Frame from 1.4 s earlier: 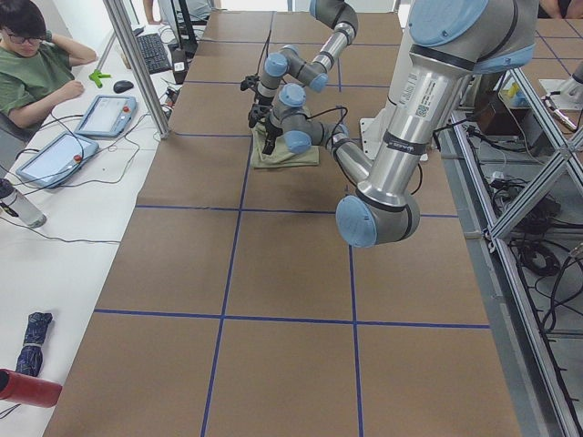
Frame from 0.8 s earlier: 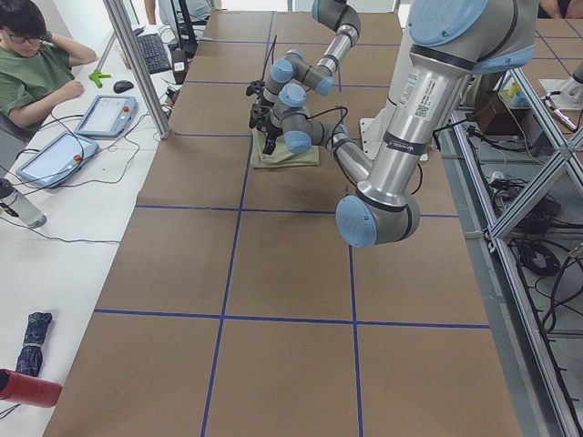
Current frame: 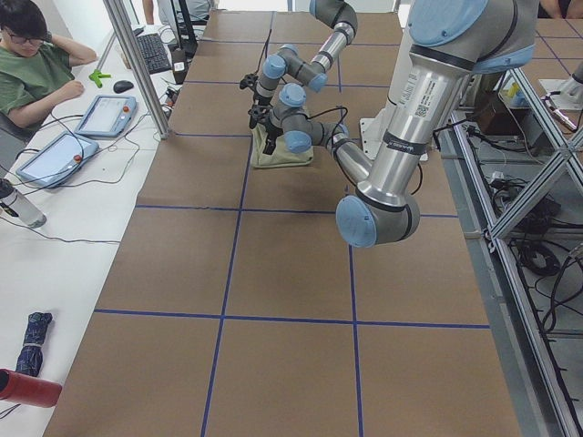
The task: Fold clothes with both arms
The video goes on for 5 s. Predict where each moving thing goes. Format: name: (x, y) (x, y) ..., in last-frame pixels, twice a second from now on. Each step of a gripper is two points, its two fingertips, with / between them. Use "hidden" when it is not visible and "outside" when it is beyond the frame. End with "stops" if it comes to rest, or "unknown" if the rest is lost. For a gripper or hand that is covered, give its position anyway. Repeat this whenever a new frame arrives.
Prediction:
robot's left gripper: (265, 153)/(268, 134) (266, 155)/(268, 136) (269, 164)/(272, 146) (269, 164)/(271, 148) (258, 172)/(259, 157) (237, 179)/(240, 164) (231, 173)/(238, 157) (210, 208)/(226, 192) (218, 274)/(235, 250) (236, 317)/(246, 285) (245, 319)/(253, 286)
robot's right gripper: (254, 120)/(254, 120) (248, 119)/(254, 111) (245, 96)/(250, 85) (245, 90)/(250, 80) (246, 90)/(250, 79) (247, 90)/(251, 79) (247, 76)/(249, 65) (258, 40)/(255, 30) (279, 19)/(278, 11) (285, 13)/(286, 5) (291, 7)/outside

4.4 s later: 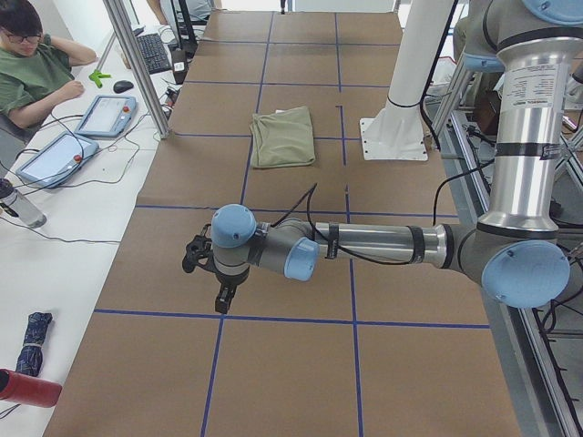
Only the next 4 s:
robot's left gripper: (230, 312)/(241, 280) (245, 320)/(253, 288) (246, 318)/(254, 285) (246, 317)/(255, 285) (247, 315)/(256, 283) (248, 315)/(256, 283) (248, 317)/(257, 284) stops
robot's right gripper: (285, 15)/(285, 7) (289, 7)/(290, 0) (296, 8)/(296, 1) stops

